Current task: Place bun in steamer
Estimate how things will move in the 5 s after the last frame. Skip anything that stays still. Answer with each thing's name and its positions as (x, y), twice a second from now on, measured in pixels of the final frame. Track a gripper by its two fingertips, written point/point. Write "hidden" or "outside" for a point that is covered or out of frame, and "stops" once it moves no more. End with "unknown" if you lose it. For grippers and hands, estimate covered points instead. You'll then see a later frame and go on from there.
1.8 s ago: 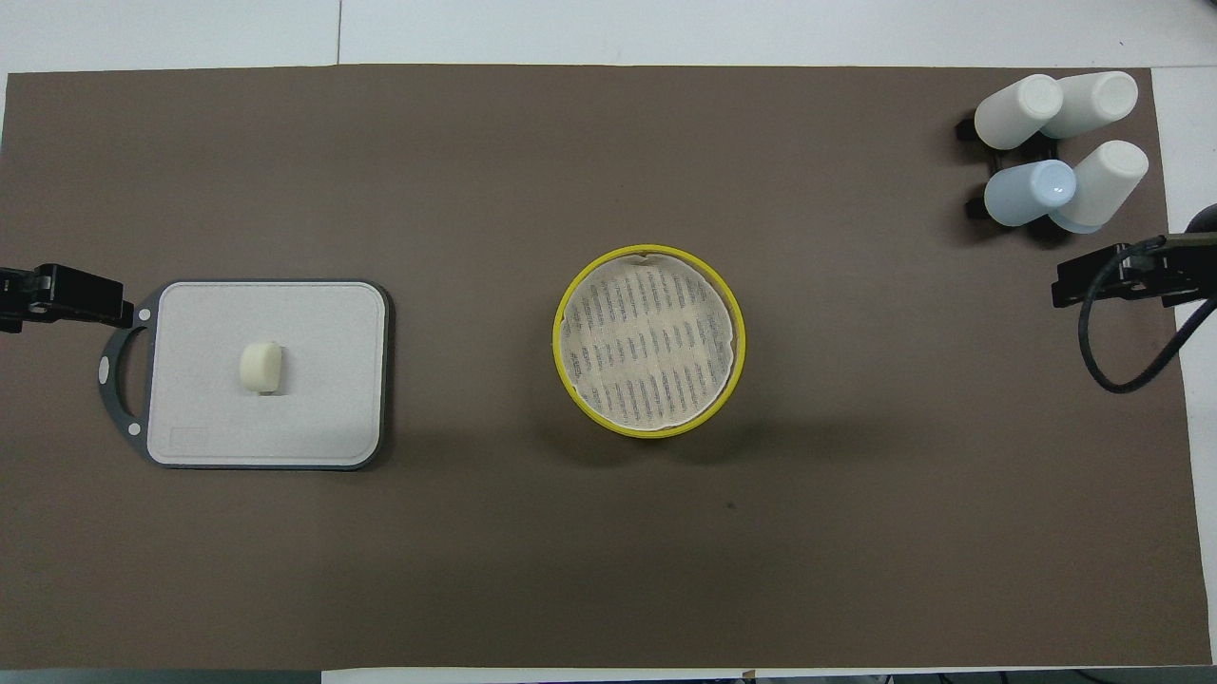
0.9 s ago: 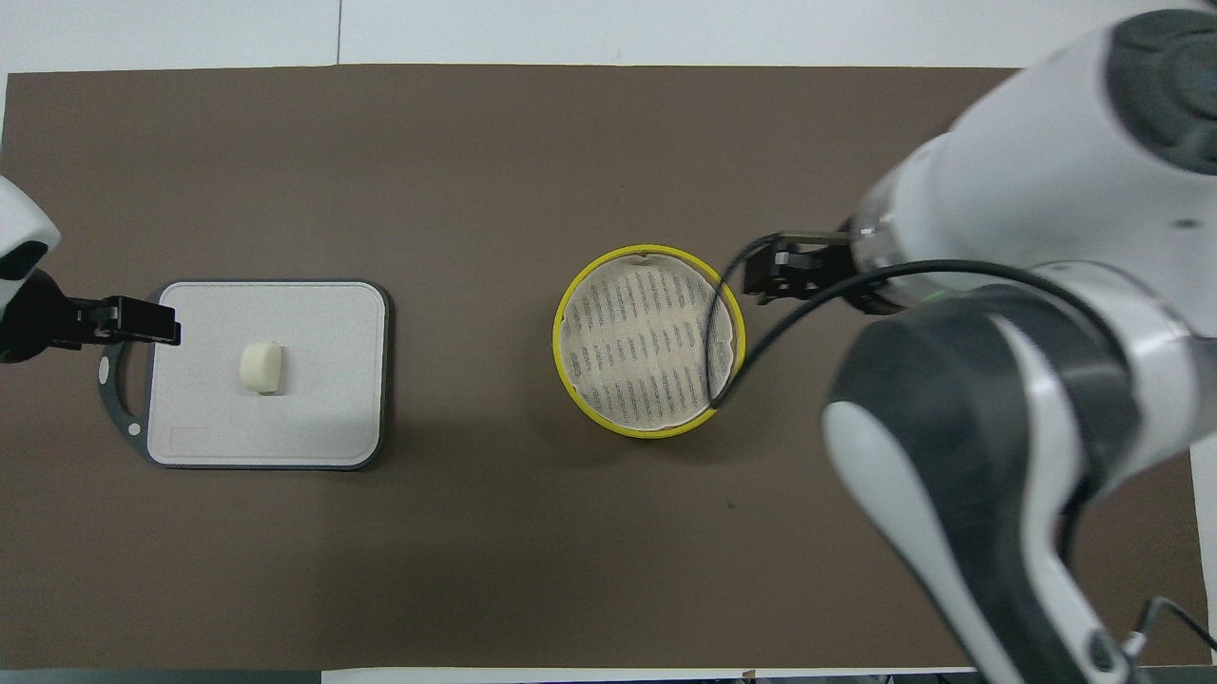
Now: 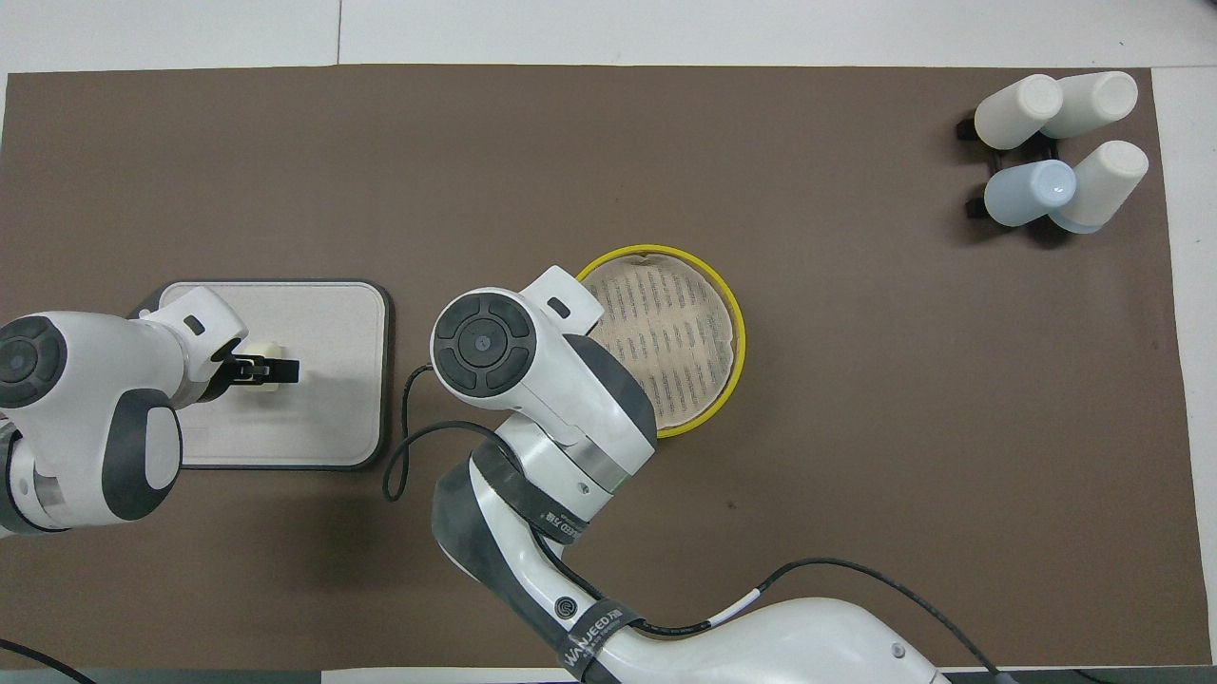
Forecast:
small white bun: (262, 367) (262, 367) (278, 327) (401, 304) (567, 306) hidden (626, 331) hidden hidden hidden hidden
yellow-rimmed translucent steamer lid: (648, 340) (648, 338) (858, 277) (1029, 258) (1090, 291) (1085, 300) (1021, 276) (788, 308) (670, 327) (650, 328) (648, 329)
robot's left gripper: (287, 366)/(219, 365) (270, 362)/(244, 361) (253, 341)/(229, 341) (429, 264)/(405, 272) (617, 313)/(595, 319) (634, 318)/(604, 326) (628, 307)/(558, 328) (301, 270)/(211, 294) (141, 296)/(45, 310) (134, 308)/(35, 321) (135, 311)/(36, 324)
robot's right gripper: (568, 363)/(495, 366) (566, 369)/(539, 372) (657, 333)/(650, 336) (946, 288)/(938, 291) (1032, 333)/(1026, 336) (1020, 338)/(1013, 342) (984, 328)/(977, 331) (658, 343)/(650, 345) (564, 351)/(557, 353) stops

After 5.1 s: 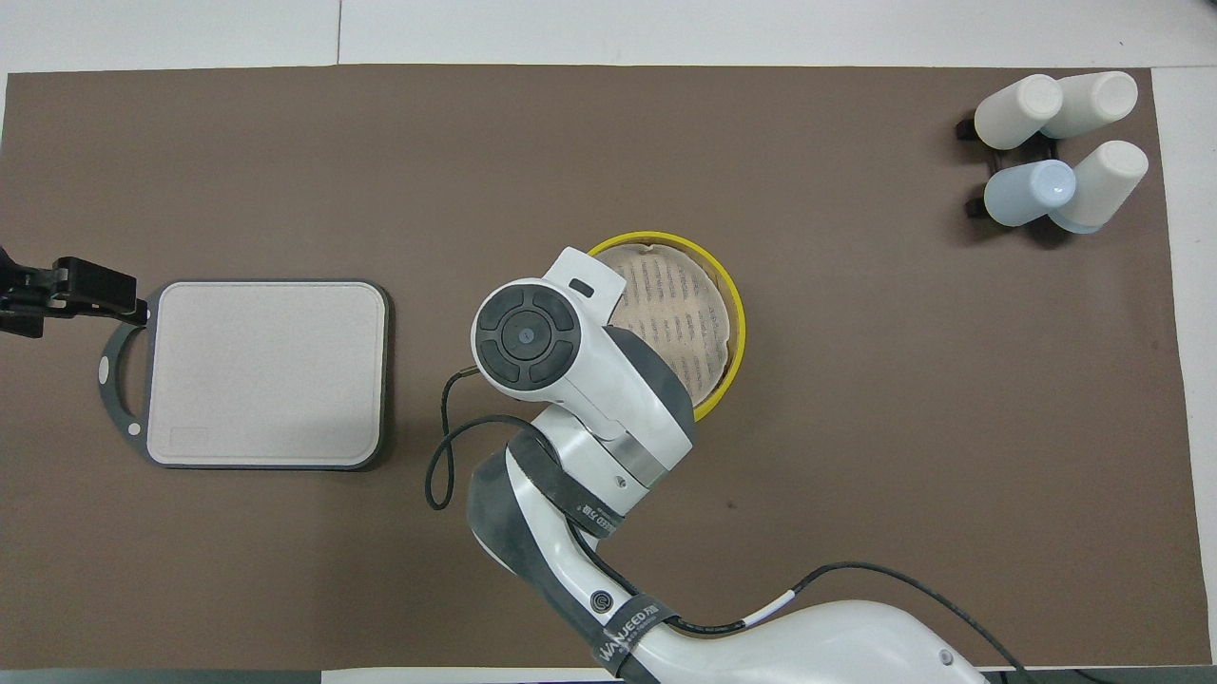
robot's left gripper: (134, 311)/(35, 324) (124, 299)/(21, 305) (114, 301)/(9, 306) (113, 304)/(8, 309) (121, 312)/(17, 315) stops
robot's right gripper: (562, 351)/(556, 353) (564, 351)/(557, 353) (565, 352)/(558, 354) (560, 350)/(553, 351) (558, 350)/(551, 351) (563, 357)/(556, 359) (563, 358)/(555, 360) (592, 352)/(529, 360) (783, 267)/(699, 258) (1043, 286)/(951, 283) (1056, 314)/(961, 313)

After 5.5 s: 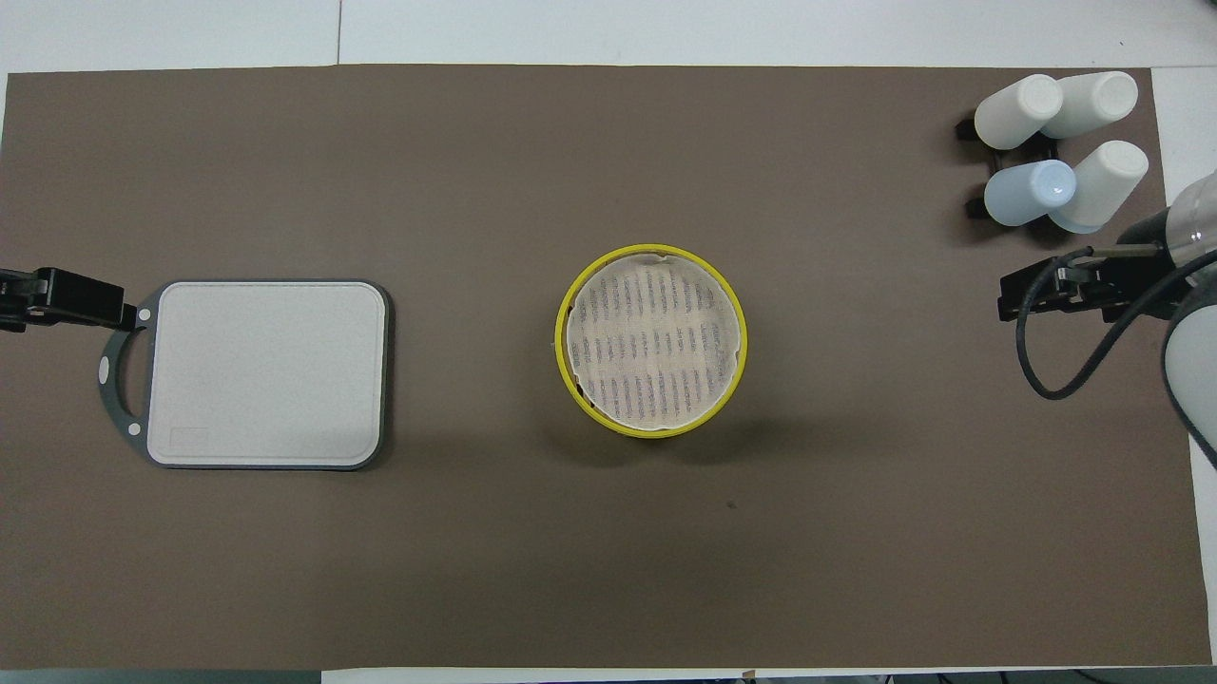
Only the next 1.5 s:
robot's right gripper: (1095, 311)/(1000, 310) (1101, 308)/(1006, 308) (1121, 306)/(1026, 303) (1129, 294)/(1033, 294)

